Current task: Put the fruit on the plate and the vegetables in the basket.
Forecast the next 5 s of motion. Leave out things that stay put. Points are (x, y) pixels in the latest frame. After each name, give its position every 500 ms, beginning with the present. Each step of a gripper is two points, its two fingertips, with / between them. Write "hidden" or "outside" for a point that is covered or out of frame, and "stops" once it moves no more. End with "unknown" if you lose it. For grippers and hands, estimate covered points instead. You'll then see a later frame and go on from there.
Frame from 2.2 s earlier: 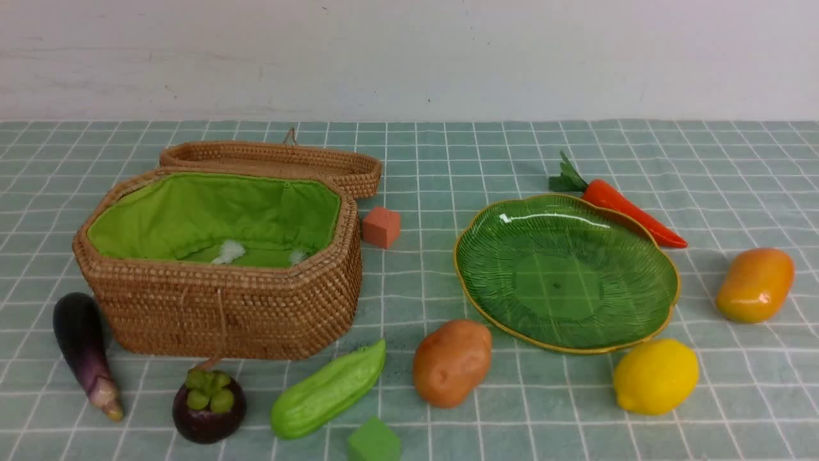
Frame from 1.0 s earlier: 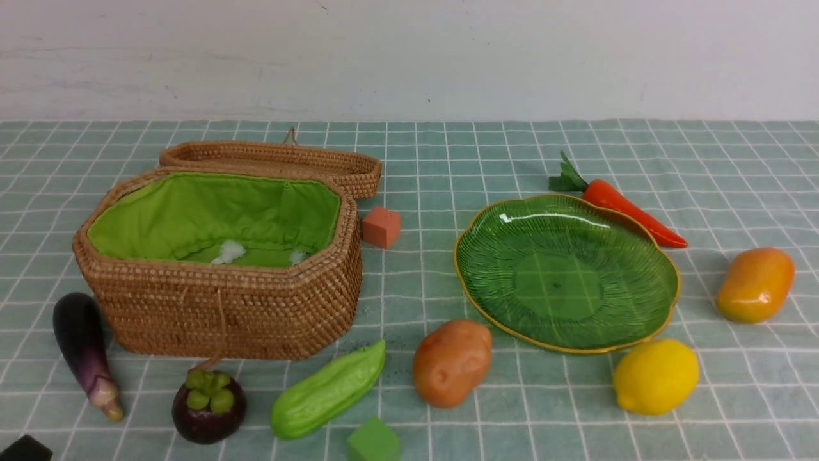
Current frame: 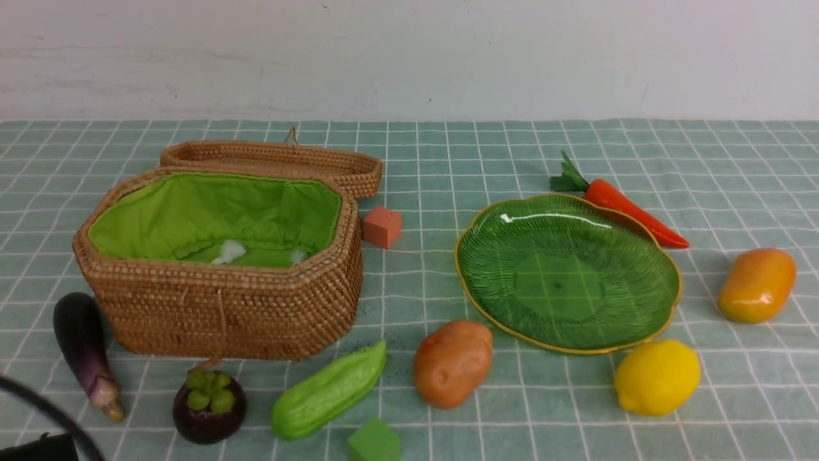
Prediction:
purple eggplant: (86, 352) (86, 352) (86, 352) (87, 349) (90, 343) (80, 335) (62, 297) (192, 197) (219, 209) (202, 252) (218, 256)
robot's left gripper: (63, 456)/(63, 456) (78, 418)/(78, 418) (59, 408)/(65, 405) (59, 392)/(121, 366) (87, 397)/(130, 380) (90, 398)/(120, 385) (4, 358)/(44, 348) (128, 212)/(140, 246) (161, 187)/(173, 219) (177, 185)/(212, 219) (171, 424)/(184, 432)

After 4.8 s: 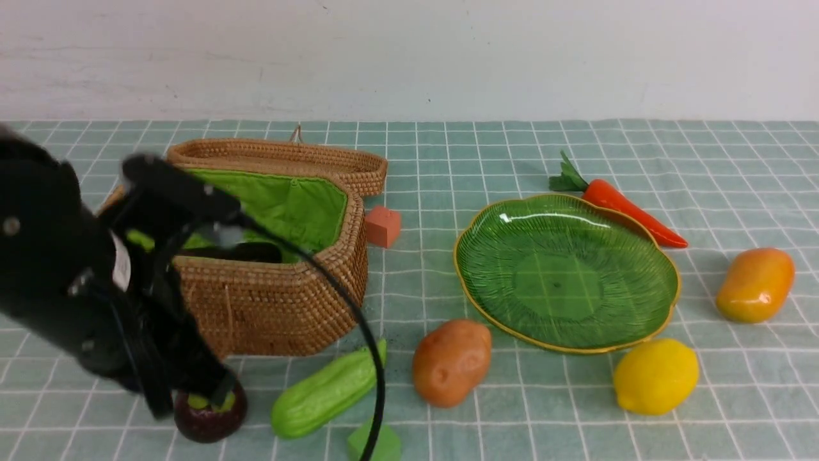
dark purple mangosteen: (209, 406) hidden hidden (156, 411) (191, 392) (409, 270) (546, 254) (534, 296) (523, 297) (523, 286) (523, 283)
robot's left gripper: (177, 366)/(178, 366) (165, 371)/(225, 400) (192, 385)/(248, 415) (181, 396)/(237, 422) (95, 398)/(171, 418) (406, 246)/(458, 276) (546, 235)/(590, 264) (543, 233)/(590, 267) (449, 211)/(450, 211) (296, 377)/(296, 377) (283, 381)/(323, 416)

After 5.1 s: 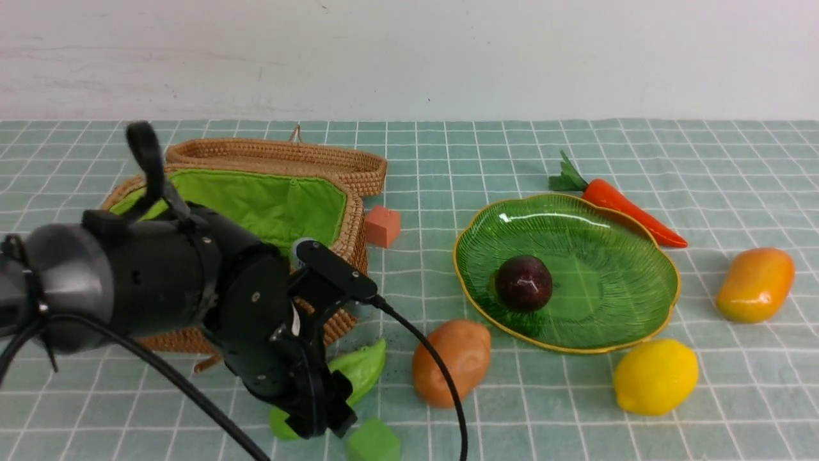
green cucumber: (329, 391) (322, 391) (237, 192) hidden hidden hidden hidden hidden (269, 264) stops
brown potato: (452, 362) (452, 362) (452, 362) (452, 362) (452, 362) (452, 362) (450, 364) (389, 300) (263, 175) (228, 229) (235, 227)
robot's left gripper: (287, 382)/(327, 419) (285, 404)/(314, 435) (166, 189)/(194, 239) (169, 179)/(188, 227) (206, 232)/(246, 263) (434, 356)/(453, 370) (445, 332)/(488, 383) (425, 333)/(469, 379) (235, 140)/(286, 184) (203, 168)/(259, 210) (261, 141)/(264, 142)

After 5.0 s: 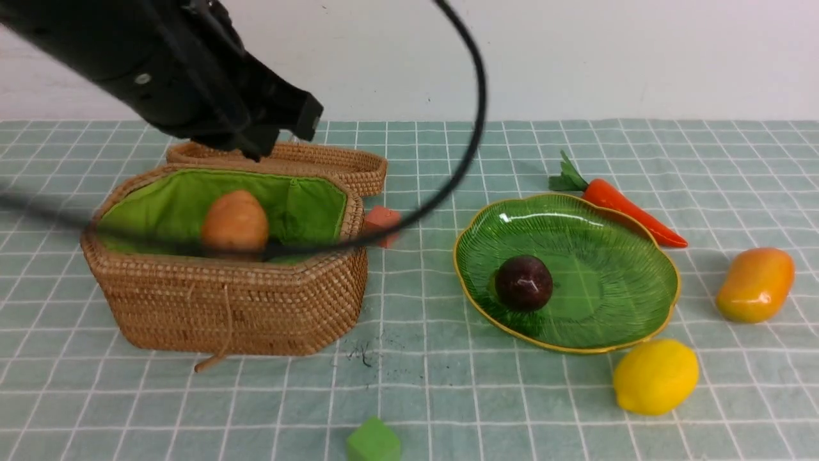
brown potato: (235, 227) (255, 227) stops
yellow lemon: (655, 376) (655, 376) (655, 376) (655, 376) (666, 386) (674, 370) (681, 377) (678, 379) (681, 371) (611, 285) (593, 281)
robot's left gripper: (261, 141)/(264, 142) (302, 406)/(302, 406) (304, 432)/(304, 432) (304, 431)/(304, 431) (301, 439)/(301, 439) (302, 443)/(303, 443) (304, 447)/(304, 447) (308, 455)/(309, 455) (321, 427)/(322, 428) (348, 334)/(349, 335) (348, 345)/(349, 346)
robot's right gripper: outside (703, 361)/(735, 366) (641, 345)/(720, 373) (630, 354)/(692, 374) (645, 389)/(707, 388) (642, 351)/(711, 364) (647, 355)/(712, 374) (644, 366)/(706, 377) (657, 351)/(720, 356) (579, 275)/(627, 277) (608, 218)/(667, 226)

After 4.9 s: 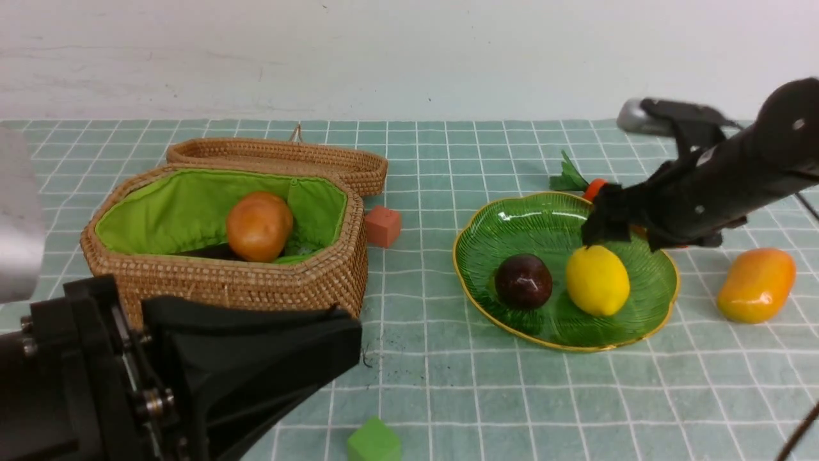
yellow lemon: (596, 280) (584, 282) (584, 283) (584, 283) (580, 288) (579, 297) stops
orange mango: (755, 284) (754, 282) (747, 272) (739, 236) (653, 258) (626, 276) stops
carrot with green leaves: (622, 207) (622, 207) (622, 207) (622, 207) (622, 207) (622, 207) (622, 207) (625, 207) (613, 189) (496, 114) (286, 131)
robot's left gripper: (349, 340)/(350, 341) (346, 348)/(348, 349) (340, 371)/(342, 374) (337, 369)/(339, 372) (336, 366)/(340, 371) (305, 315)/(310, 318) (263, 283)/(268, 285) (263, 283)/(268, 286) (261, 286)/(267, 289) (231, 320)/(235, 321) (35, 273)/(35, 273)
robot's right gripper: (586, 235)/(645, 238) (743, 254)/(802, 276) (718, 267)/(774, 285) (718, 254)/(774, 265) (607, 264)/(653, 265) (632, 212)/(680, 206) (617, 167)/(649, 163) (597, 199)/(629, 193) (609, 205)/(632, 199) (553, 101)/(578, 94) (186, 127)/(215, 104)

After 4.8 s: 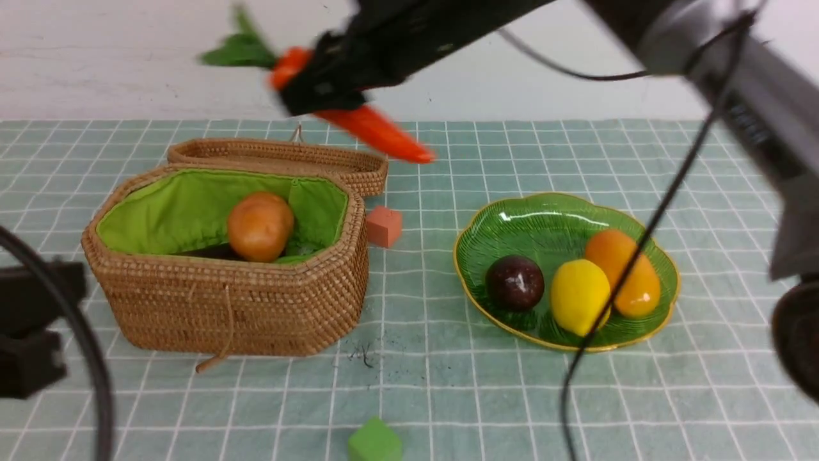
carrot with green leaves: (324, 99) (230, 181) hidden hidden hidden hidden hidden hidden hidden hidden hidden
robot's left gripper: (73, 279)/(73, 279) (33, 274)/(33, 274) (41, 260)/(42, 260) (30, 334)/(30, 334) (39, 419)/(39, 420) (55, 442)/(56, 443) (56, 444)/(58, 445) (57, 445)/(60, 447) (56, 445)/(61, 448) (38, 425)/(43, 429) outside
robot's right gripper: (272, 104)/(296, 84) (193, 185)/(221, 157) (250, 165)/(289, 132) (527, 86)/(527, 86) (783, 414)/(784, 414) outside outside outside outside stops

